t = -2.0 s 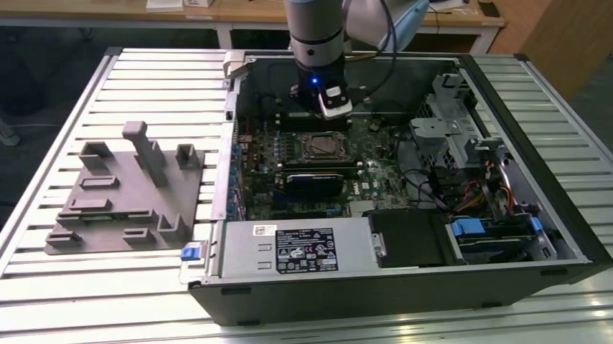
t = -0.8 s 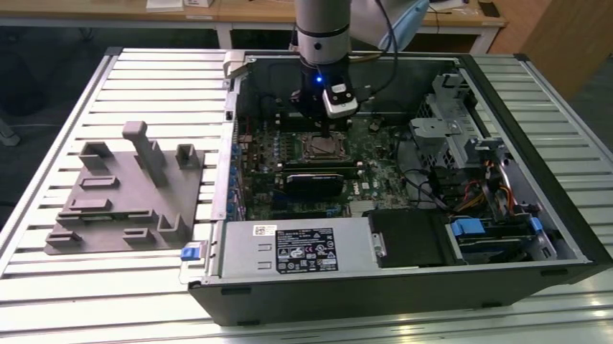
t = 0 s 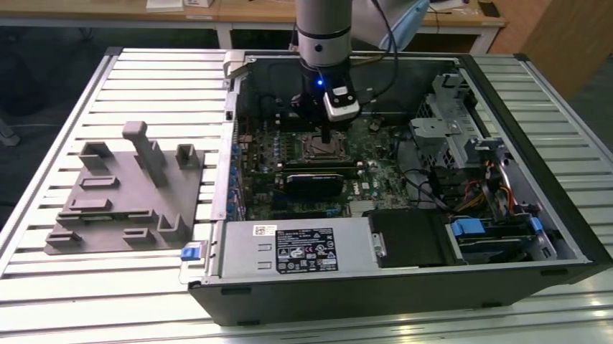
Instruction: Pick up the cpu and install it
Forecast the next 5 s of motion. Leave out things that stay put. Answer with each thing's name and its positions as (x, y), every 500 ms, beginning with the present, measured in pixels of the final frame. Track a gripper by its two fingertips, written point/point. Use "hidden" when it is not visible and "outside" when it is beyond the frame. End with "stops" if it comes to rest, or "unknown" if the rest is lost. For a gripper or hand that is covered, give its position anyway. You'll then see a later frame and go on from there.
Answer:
gripper: (327, 145)/(327, 145) (327, 146)/(327, 146) (327, 146)/(327, 146) (328, 142)/(327, 142) (328, 137)/(328, 137) (328, 136)/(328, 136) (329, 136)/(328, 136) (329, 135)/(328, 135) (329, 133)/(328, 133) (329, 131)/(329, 131) (329, 128)/(329, 128)

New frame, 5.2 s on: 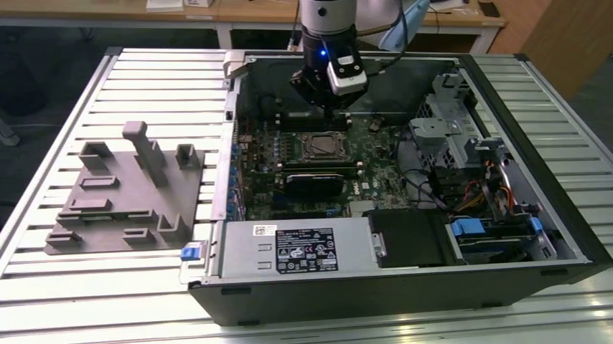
gripper: (330, 128)/(329, 128) (330, 128)/(329, 128) (330, 130)/(330, 130) (330, 133)/(330, 132) (331, 135)/(331, 135) (331, 138)/(331, 138) (332, 142)/(332, 142) (331, 147)/(331, 147) (330, 147)/(330, 147) stops

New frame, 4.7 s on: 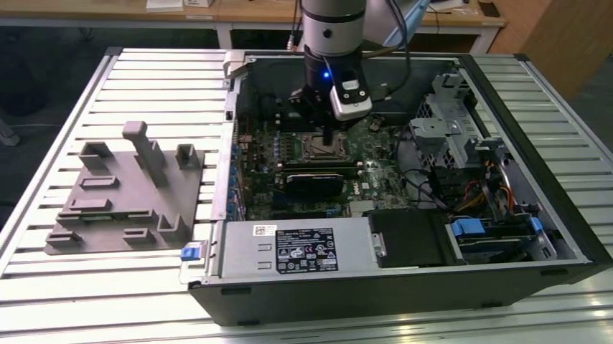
gripper: (328, 148)/(328, 148) (325, 148)/(325, 148) (325, 149)/(324, 149) (324, 149)/(324, 149) (324, 153)/(324, 153) (323, 154)/(323, 154) (321, 153)/(321, 153) (318, 155)/(318, 155) (316, 157)/(316, 157) (314, 158)/(314, 158) (311, 159)/(311, 159)

